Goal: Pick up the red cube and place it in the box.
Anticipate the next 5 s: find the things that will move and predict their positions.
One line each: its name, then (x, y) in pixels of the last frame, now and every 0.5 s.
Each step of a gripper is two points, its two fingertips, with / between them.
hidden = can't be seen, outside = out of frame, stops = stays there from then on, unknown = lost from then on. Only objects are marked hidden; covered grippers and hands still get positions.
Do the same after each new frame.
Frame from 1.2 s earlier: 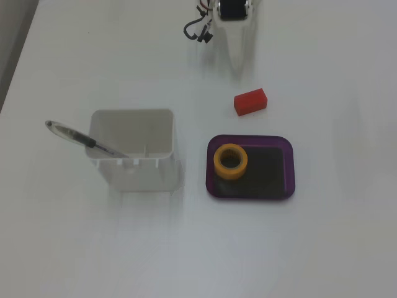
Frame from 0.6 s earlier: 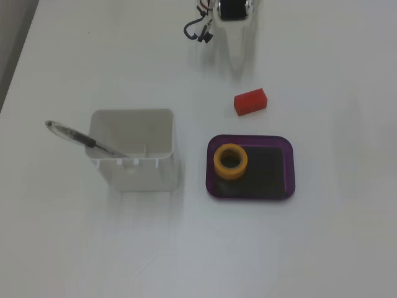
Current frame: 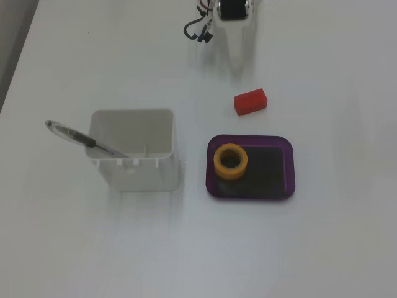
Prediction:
red block: (251, 102) (251, 102) (251, 102) (251, 102) (251, 102) (256, 93) (286, 92) (297, 126) (288, 152) (281, 160) (273, 168)
white robot gripper: (236, 70)/(236, 65) (235, 55)/(235, 50) (272, 67)/(270, 61) (261, 94)/(259, 81) (250, 120)/(248, 101) (256, 108)/(254, 92) (287, 106)/(283, 89) (300, 140)/(292, 122) (295, 152)/(286, 133) (295, 136)/(287, 116) (294, 119)/(287, 99)

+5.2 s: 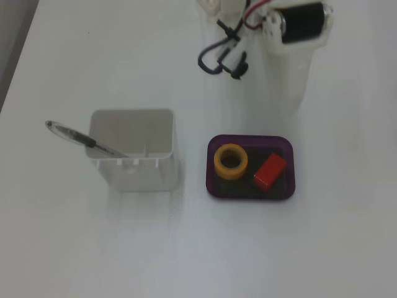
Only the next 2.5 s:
white robot gripper: (293, 112)/(287, 92) (267, 78)/(263, 64) (240, 44)/(239, 35) (233, 61)/(233, 55) (232, 74)/(232, 68) (232, 72)/(232, 67)

